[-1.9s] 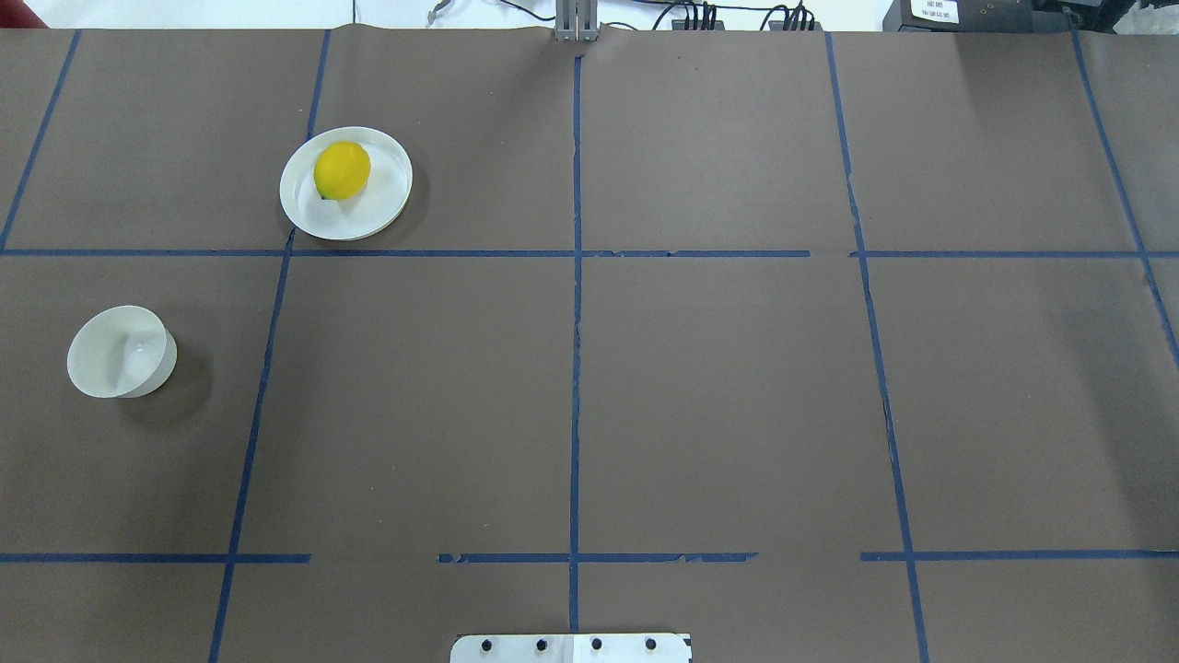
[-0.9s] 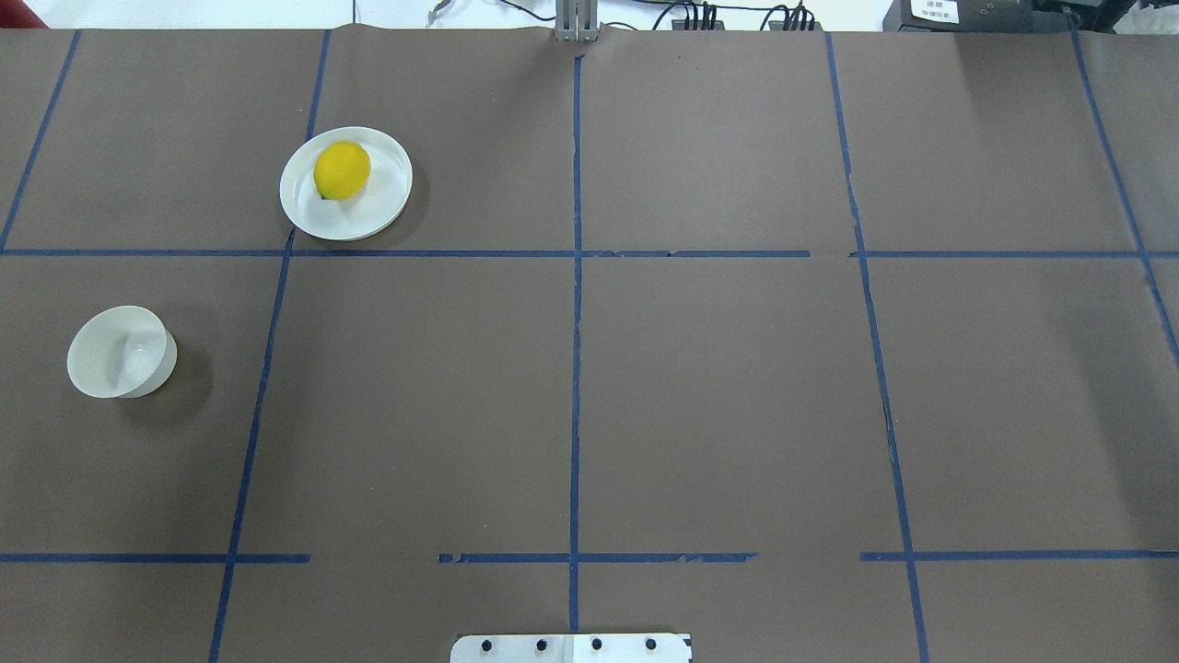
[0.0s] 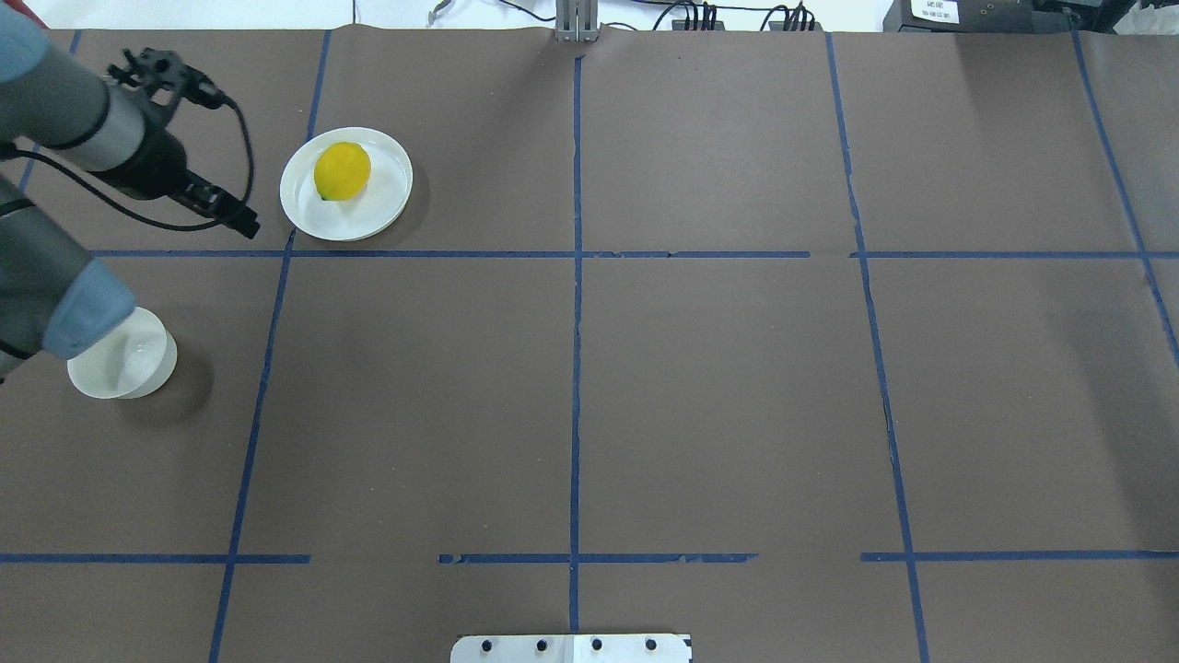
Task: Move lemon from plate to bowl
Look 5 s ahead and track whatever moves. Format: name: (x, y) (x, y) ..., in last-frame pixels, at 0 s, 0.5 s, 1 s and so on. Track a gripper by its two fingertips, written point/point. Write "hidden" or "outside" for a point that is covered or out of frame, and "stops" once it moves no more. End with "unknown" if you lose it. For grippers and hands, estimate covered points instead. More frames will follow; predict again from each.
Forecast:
yellow lemon: (341, 169) (341, 169) (341, 169) (341, 169) (338, 169) (335, 169) (300, 175) (173, 253) (112, 308) (93, 341) (135, 346)
robot's left gripper: (191, 198)/(249, 228) (282, 156)/(335, 193) (301, 155)/(351, 189) (309, 147)/(359, 179) (313, 148)/(362, 178) (322, 153)/(365, 177) (296, 154)/(337, 174) (161, 229)/(208, 244) (61, 312)/(111, 316) (78, 325)/(128, 326) (84, 328)/(143, 330)

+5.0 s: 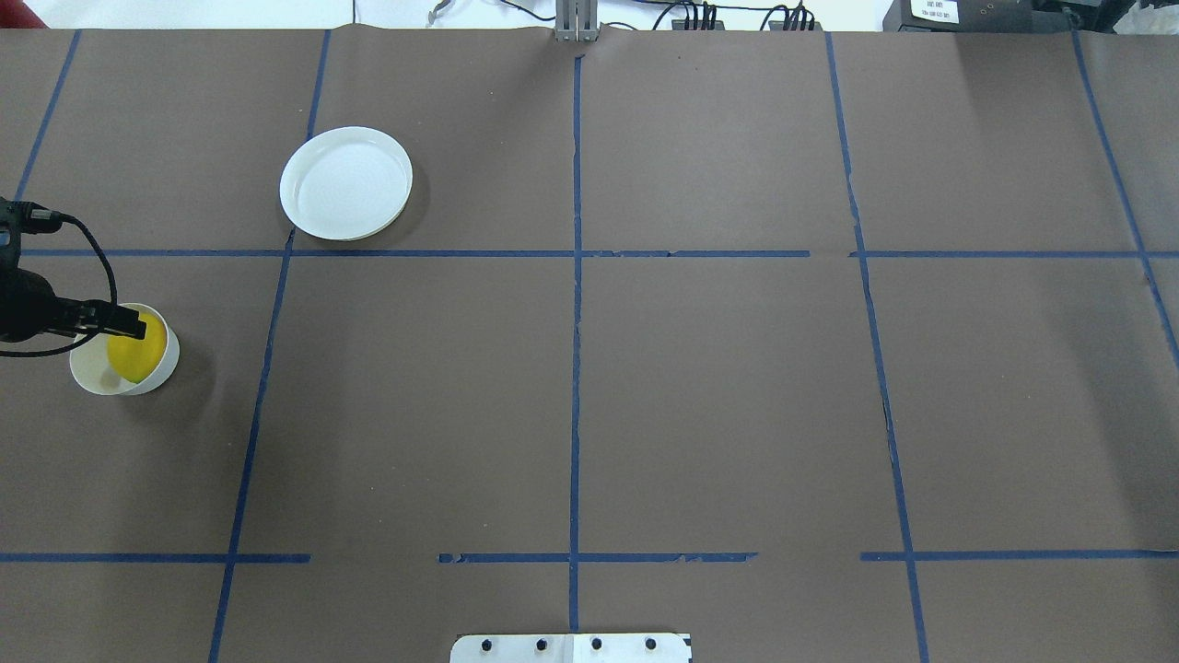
robot's left gripper: (84, 328)/(143, 330) (29, 326)/(95, 337) outside outside outside outside outside outside outside outside outside

